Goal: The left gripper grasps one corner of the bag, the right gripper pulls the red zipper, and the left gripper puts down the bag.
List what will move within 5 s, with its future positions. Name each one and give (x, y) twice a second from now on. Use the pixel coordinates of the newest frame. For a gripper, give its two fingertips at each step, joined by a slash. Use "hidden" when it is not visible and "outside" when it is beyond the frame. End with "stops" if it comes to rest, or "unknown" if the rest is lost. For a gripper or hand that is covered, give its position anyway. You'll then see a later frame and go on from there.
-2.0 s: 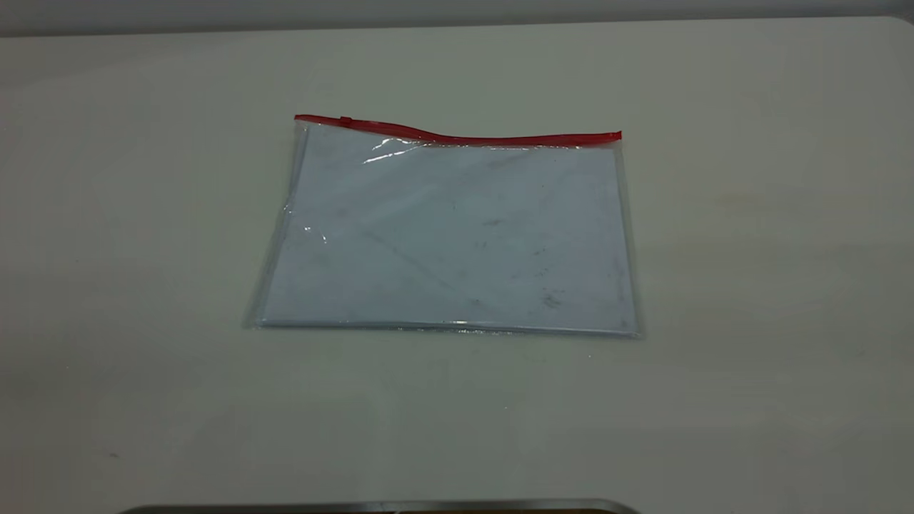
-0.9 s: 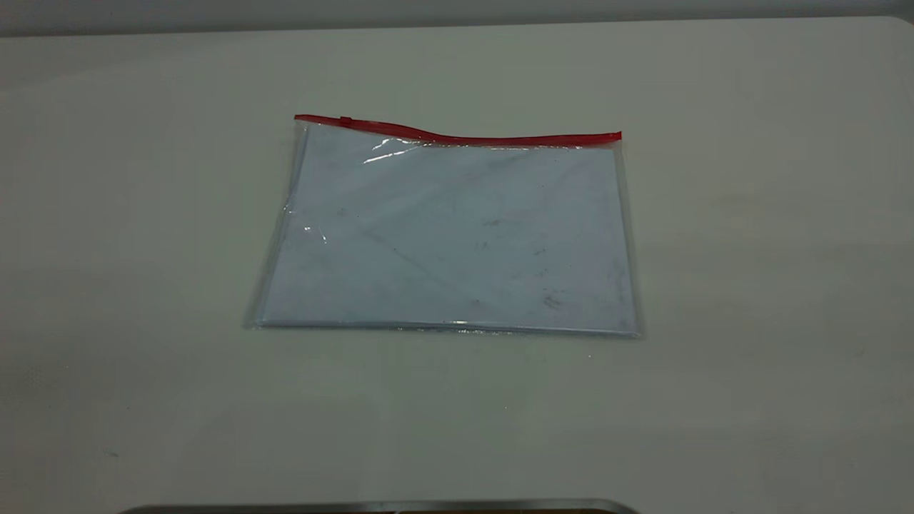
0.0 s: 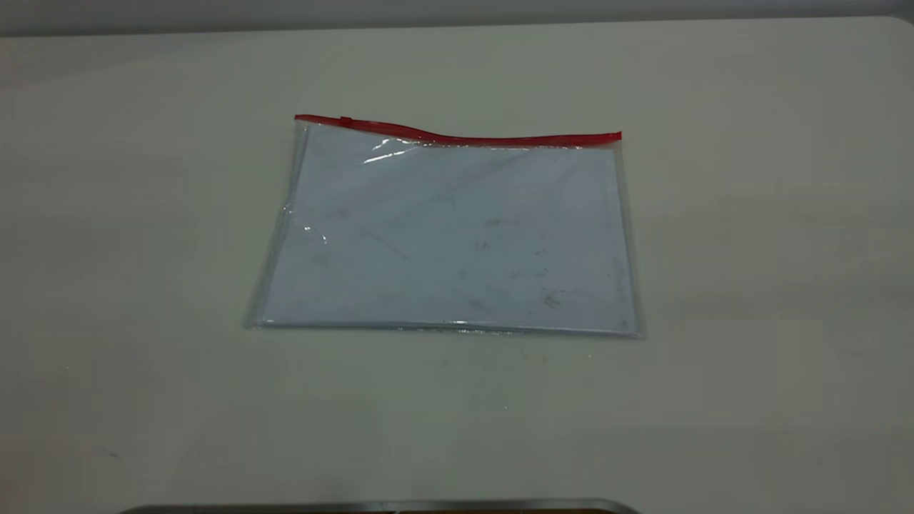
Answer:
clear plastic bag with red zipper: (451, 233) (451, 233) (451, 233) (452, 233) (461, 237) (471, 241) (474, 241) (475, 241) (478, 241) (484, 255) (440, 248)
robot's left gripper: outside outside (97, 30)/(153, 17) (214, 104)/(255, 97) (287, 152)/(325, 148) (318, 153)/(343, 151) (317, 156)/(340, 155) (316, 158)/(349, 153) (347, 144)/(360, 142) (370, 142)/(370, 144) (356, 106)/(355, 109)
robot's right gripper: outside outside outside outside outside outside outside outside outside (833, 34)/(898, 12) (592, 97)/(632, 61)

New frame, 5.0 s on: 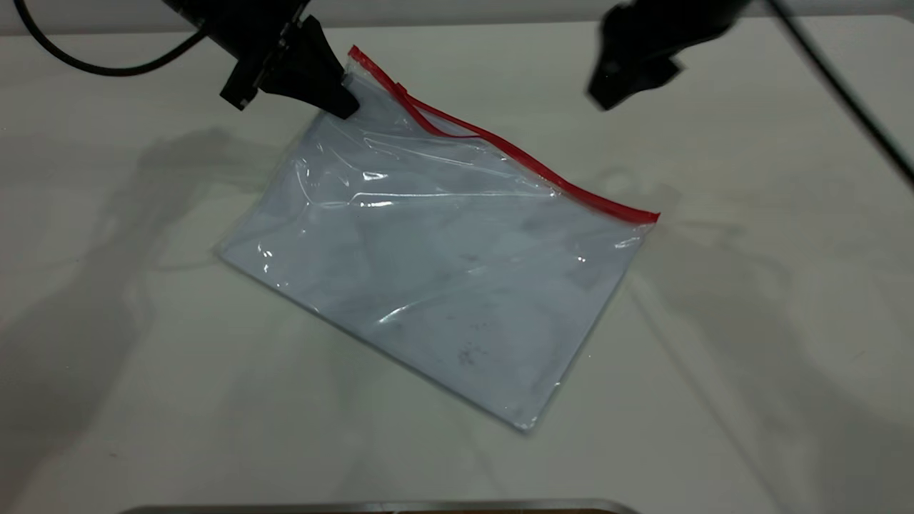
clear plastic bag with red zipper: (440, 248) (465, 264) (490, 280) (504, 278) (504, 280) (508, 286) (511, 293) (509, 280) (491, 257) (502, 247) (500, 252)
robot's left gripper: (356, 106)/(355, 109) (400, 114)/(398, 118) (440, 115)/(438, 119) (459, 107)/(457, 111) (460, 109)/(458, 114) (460, 111)/(458, 115) (466, 114)/(465, 118) (468, 97)/(466, 101) (434, 75)/(433, 79) (419, 73)/(418, 77) (409, 82)/(408, 85)
robot's right gripper: (592, 97)/(632, 61) (489, 111)/(525, 71) (477, 120)/(516, 85) (483, 120)/(511, 94) (492, 107)/(502, 98) (495, 114)/(497, 112) (519, 132)/(521, 130) (535, 140)/(537, 138) (568, 156)/(570, 154) (653, 201)/(656, 199) (722, 245)/(725, 244)

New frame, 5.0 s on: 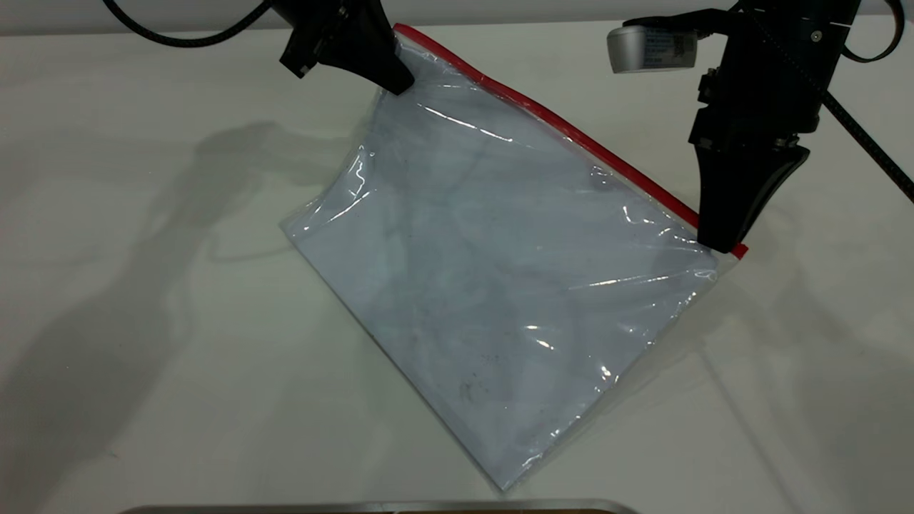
clear plastic bag with red zipper: (500, 253) (454, 253) (455, 269) stops
robot's left gripper: (409, 82)/(408, 85) (388, 90)/(386, 94) (389, 52)/(395, 81) outside outside outside outside outside outside outside outside
robot's right gripper: (723, 245)/(726, 244) (719, 249)/(734, 243) (666, 212)/(698, 198) (625, 92)/(657, 78) outside outside outside outside outside outside outside

